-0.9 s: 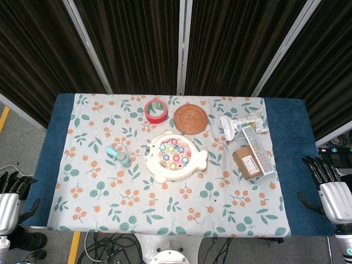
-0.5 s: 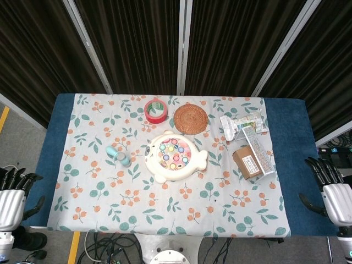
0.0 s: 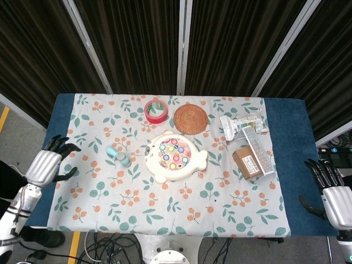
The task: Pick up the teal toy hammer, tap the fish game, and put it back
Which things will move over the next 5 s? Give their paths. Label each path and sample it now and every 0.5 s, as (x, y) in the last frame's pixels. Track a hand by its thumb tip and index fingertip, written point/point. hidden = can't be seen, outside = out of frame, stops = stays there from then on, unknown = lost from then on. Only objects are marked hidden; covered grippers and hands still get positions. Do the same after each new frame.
teal toy hammer: (119, 156) (119, 156) (119, 156) (119, 156) (119, 156) (119, 156) (115, 152) (118, 149) (138, 144) (156, 143) (159, 143)
left robot hand: (76, 168)/(81, 150) (105, 161)/(112, 145) (115, 162)/(122, 148) (118, 161)/(123, 151) (119, 161)/(122, 151) (119, 160)/(122, 151) (116, 156)/(117, 147) (119, 152)/(117, 146) (139, 147)/(136, 140) (157, 146)/(155, 139) (159, 146)/(157, 140)
right robot hand: (299, 196)/(305, 162) (300, 196)/(306, 162) (300, 195)/(305, 161) (300, 195)/(306, 161) (300, 195)/(306, 161) (300, 195)/(306, 161) (300, 196)/(306, 161) (303, 197)/(309, 163) (303, 199)/(310, 164) (304, 199)/(311, 164) (307, 199)/(313, 164)

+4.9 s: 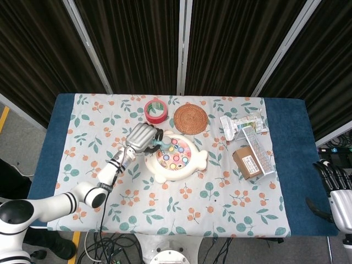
teal toy hammer: (159, 143) (158, 143) (158, 145) (158, 152) (153, 151) (129, 145) (126, 151) (123, 154) stops
left robot hand: (159, 146)/(157, 140) (159, 146)/(157, 140) (159, 148)/(157, 141) (159, 155)/(158, 148) (154, 154)/(153, 148) (131, 148)/(128, 142) (127, 154)/(125, 147) (124, 158)/(125, 149) (116, 157)/(120, 141) (73, 149)/(71, 125) (40, 183)/(35, 158)

